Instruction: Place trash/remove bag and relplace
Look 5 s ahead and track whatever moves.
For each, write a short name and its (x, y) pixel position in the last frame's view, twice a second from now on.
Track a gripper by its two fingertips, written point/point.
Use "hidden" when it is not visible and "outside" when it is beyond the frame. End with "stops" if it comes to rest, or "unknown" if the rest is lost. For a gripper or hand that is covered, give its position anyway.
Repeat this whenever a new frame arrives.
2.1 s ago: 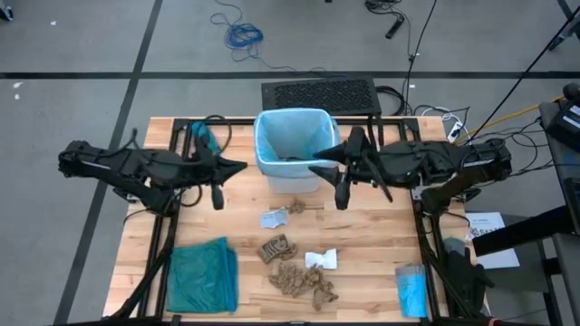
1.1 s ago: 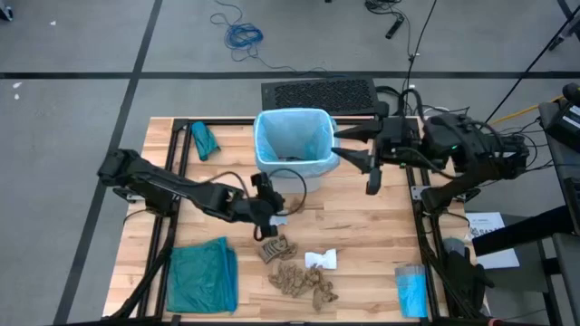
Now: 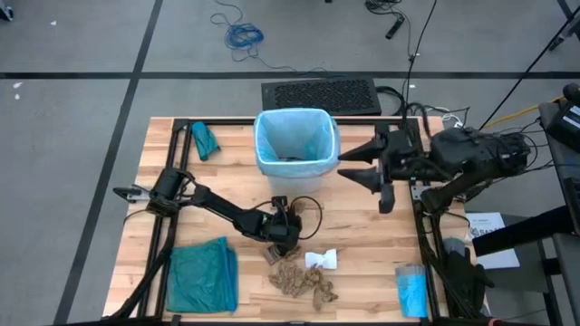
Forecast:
printed cardboard cup sleeve: (276, 251) (281, 251) (285, 252) (288, 253) (288, 253) (288, 253) (288, 253) (288, 253) (286, 254) (285, 258) (285, 261)
small brown paper wad: (293, 254) (296, 256) (300, 259) (303, 261) (303, 261) (303, 261) (302, 261) (302, 261) (297, 258) (289, 229) (284, 162)
robot's left gripper: (294, 217)/(294, 217) (300, 216)/(300, 216) (306, 220)/(306, 220) (268, 223)/(268, 223) (251, 208)/(251, 208) (250, 215)/(250, 215) (248, 217)/(248, 217) (247, 217)/(247, 217) (247, 217)/(247, 217) (246, 217)/(246, 217) (250, 220)/(250, 220)
robot's right gripper: (339, 171)/(339, 159) (339, 173)/(338, 161) (330, 194)/(329, 182) (312, 232)/(313, 221) (318, 243)/(320, 232) (310, 251)/(312, 242) (306, 266)/(308, 257) (305, 265)/(306, 263) (302, 268)/(302, 268) (297, 236)/(297, 236) (289, 159)/(289, 159)

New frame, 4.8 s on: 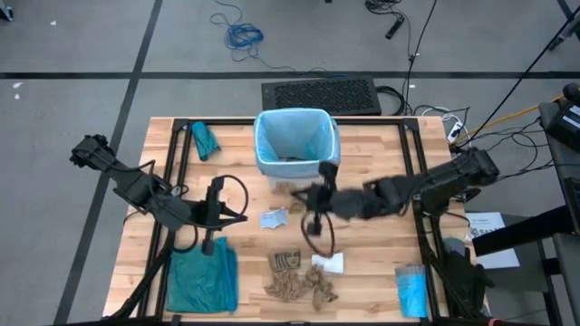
white bin with blue liner: (296, 149) (296, 149) (296, 149) (296, 150) (304, 159) (314, 169) (315, 171) (314, 170) (312, 168) (307, 161) (302, 154)
pale blue paper scrap: (274, 218) (274, 218) (274, 218) (274, 218) (272, 225) (269, 235) stops
small brown paper wad: (296, 206) (296, 206) (296, 206) (296, 206) (297, 221) (297, 239) stops
small brown paper wad: (285, 188) (287, 150) (292, 129) hidden hidden (306, 183) (306, 182) (305, 182) (304, 180) (300, 173) (296, 167)
robot's left gripper: (248, 218)/(248, 218) (252, 222)/(252, 222) (251, 222)/(251, 222) (250, 222)/(250, 222) (252, 223)/(252, 223) (255, 224)/(255, 224) (253, 224)/(253, 224) (253, 224)/(253, 224) (253, 224)/(253, 224) (253, 224)/(253, 224) (263, 232)/(263, 232)
robot's right gripper: (291, 191)/(291, 191) (295, 134)/(295, 134) (298, 129)/(300, 126) (300, 159)/(302, 152) (322, 213)/(323, 206) (314, 194)/(316, 187) (339, 222)/(340, 219) (335, 217)/(335, 217) (318, 203)/(318, 203) (309, 188)/(309, 188) (307, 205)/(307, 205)

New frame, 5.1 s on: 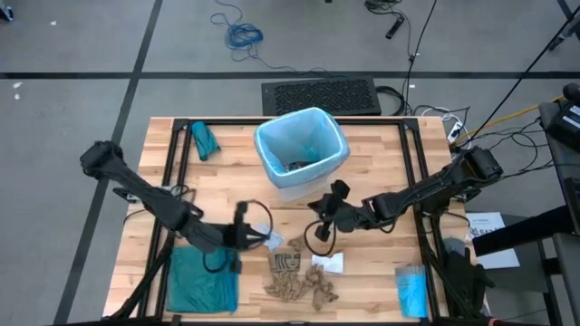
pale blue paper scrap: (268, 236) (268, 236) (268, 236) (268, 236) (268, 236) (268, 236) (268, 236) (268, 233) (269, 228) (266, 217) (260, 170)
robot's left gripper: (271, 238)/(271, 238) (290, 209)/(290, 209) (287, 183)/(287, 183) (282, 190)/(282, 190) (264, 237)/(264, 237) (260, 238)/(260, 240) (258, 236)/(259, 247) (263, 236)/(264, 247) (266, 217)/(267, 218) (265, 220)/(265, 220) (254, 151)/(254, 151)
robot's right gripper: (308, 204)/(308, 204) (314, 184)/(314, 184) (316, 185)/(316, 185) (315, 197)/(315, 196) (313, 225)/(314, 221) (309, 228)/(310, 223) (309, 227)/(310, 222) (309, 224)/(311, 220) stops

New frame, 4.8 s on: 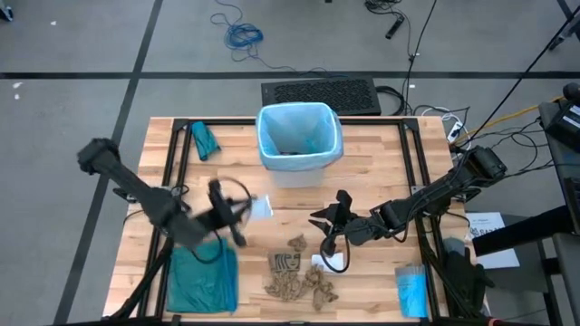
pale blue paper scrap: (259, 207) (260, 127) (283, 113) (292, 134) (288, 150) stops
robot's left gripper: (259, 195)/(259, 195) (262, 119)/(262, 119) (284, 113)/(284, 114) (282, 113)/(284, 119) (280, 161)/(280, 167) (273, 212)/(272, 219) (269, 221)/(268, 228) stops
robot's right gripper: (309, 220)/(310, 216) (307, 220)/(308, 216) (307, 223)/(309, 219) (307, 225)/(309, 220) (312, 233)/(313, 229) (334, 255)/(335, 250) (337, 272)/(337, 268) (334, 275)/(335, 271) (336, 279)/(336, 274) (336, 276)/(336, 272) (335, 266)/(336, 261)

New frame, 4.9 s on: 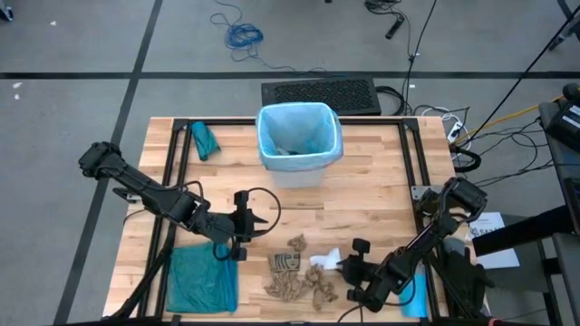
white paper scrap: (325, 260) (319, 249) (314, 245) (314, 244) (313, 244) (311, 225) (308, 202) (305, 166) (301, 134) (302, 151) (304, 151)
robot's left gripper: (268, 222)/(268, 229) (267, 223)/(267, 230) (267, 224)/(267, 231) (266, 224)/(266, 231) (265, 227)/(265, 234) (265, 227)/(265, 234) (262, 229)/(262, 236) (255, 231)/(255, 238) stops
robot's right gripper: (336, 269)/(336, 264) (327, 253)/(328, 252) (324, 247)/(324, 247) (328, 259)/(328, 249) (323, 250)/(324, 242) (320, 235)/(320, 235) (317, 219)/(317, 219) (311, 175)/(311, 175) (307, 131)/(307, 131) (298, 146)/(301, 140) (307, 228)/(308, 223)

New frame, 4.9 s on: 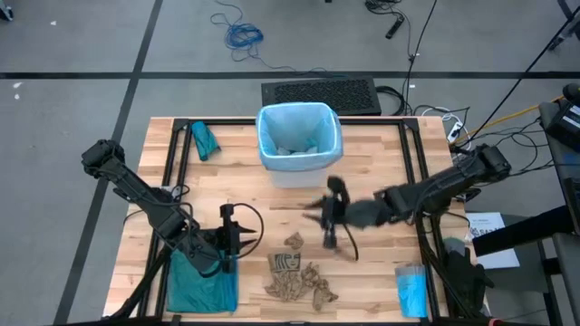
crumpled brown paper: (310, 273) (310, 273) (310, 273) (308, 277) (307, 278) (307, 278) (306, 276) (305, 274) (304, 249) (304, 198) (304, 131)
robot's right gripper: (303, 215)/(303, 210) (315, 259)/(316, 254) (315, 272)/(317, 262) (314, 279)/(316, 269) (311, 270)/(311, 270) (309, 278)/(309, 274) (305, 285)/(306, 269) (302, 277)/(304, 267) (298, 261)/(298, 261) (301, 197)/(301, 197) (304, 128)/(304, 128)

